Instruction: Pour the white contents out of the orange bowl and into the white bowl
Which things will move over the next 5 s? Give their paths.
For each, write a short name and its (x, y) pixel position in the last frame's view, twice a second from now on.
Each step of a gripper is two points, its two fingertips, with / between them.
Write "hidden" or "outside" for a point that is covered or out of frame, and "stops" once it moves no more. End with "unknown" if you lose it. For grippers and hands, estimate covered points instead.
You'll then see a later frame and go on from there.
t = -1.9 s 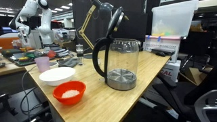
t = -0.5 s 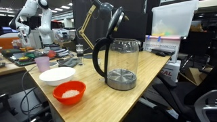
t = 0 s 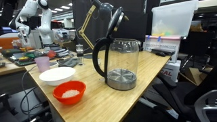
black robot gripper: outside (10, 32)/(28, 40) (18, 41)/(34, 43) (38, 57)/(51, 53) (57, 70)/(66, 62) (60, 74)/(70, 64) (61, 78)/(72, 68) (60, 84)/(72, 72) (59, 89)/(72, 76) (57, 96)/(72, 81) (53, 106)/(72, 87)

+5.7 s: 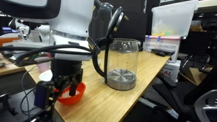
orange bowl: (69, 93) (70, 93) (76, 92) (77, 88) (78, 75) (75, 63) (70, 55) (70, 55) (69, 54) (64, 53) (62, 58)
white grains: (71, 94) (71, 94) (77, 94) hidden hidden hidden hidden hidden hidden hidden hidden
black robot gripper: (48, 119)/(72, 95) (58, 110)/(69, 97) (64, 103)/(68, 98) (68, 95)/(71, 92) (75, 79)/(76, 77) (76, 65)/(76, 63) (72, 55)/(72, 54) (71, 55)/(71, 54) (70, 53)/(71, 52) (67, 51)/(67, 50) (65, 55)/(64, 54)

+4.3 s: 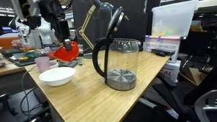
orange bowl: (67, 52) (60, 56) (64, 63) (65, 61) (65, 60) (65, 59) (64, 58) (58, 53) (63, 57) (66, 58) (64, 61)
black robot gripper: (69, 50)/(69, 49) (64, 53)/(63, 52) (67, 59)/(66, 58) (67, 57)/(66, 56) (67, 55)/(66, 54) (67, 53)/(66, 53) (66, 52)/(64, 52) (59, 44)/(58, 45) (63, 47)/(61, 48) (65, 48)/(64, 49) (63, 51)/(62, 52)

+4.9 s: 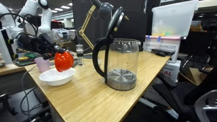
orange bowl: (64, 61) (63, 59) (63, 59) (62, 58) (58, 56) (56, 57) (57, 64) (62, 66) (62, 64) (67, 65) (75, 66)
white grains: hidden (59, 77) (59, 77) (59, 77) (58, 78) (58, 78) (58, 78) (58, 78) (58, 78) (60, 78) (64, 79)
white bowl: (57, 76) (57, 76) (57, 76) (57, 76) (57, 76) (57, 76) (57, 76) (57, 76) (57, 76) (61, 76) (64, 76)
black robot gripper: (63, 52)/(62, 53) (62, 49)/(60, 50) (62, 49)/(60, 50) (60, 48)/(59, 49) (56, 45)/(55, 47) (54, 46)/(53, 47) (56, 53)/(55, 54) (62, 57)/(61, 57) (62, 59)/(61, 59) (67, 63)/(66, 62) (74, 66)/(74, 65)

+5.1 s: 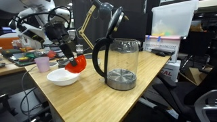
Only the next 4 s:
orange bowl: (76, 64) (79, 64) (82, 63) (81, 64) (75, 72) (68, 85) (69, 93) (74, 91) (77, 86)
black robot gripper: (75, 65)/(75, 64) (77, 65)/(77, 64) (79, 65)/(79, 63) (76, 67)/(77, 65) (67, 75)/(69, 73) (58, 88)/(60, 85) (57, 97)/(60, 94) (64, 97)/(66, 94) (70, 93)/(72, 90)

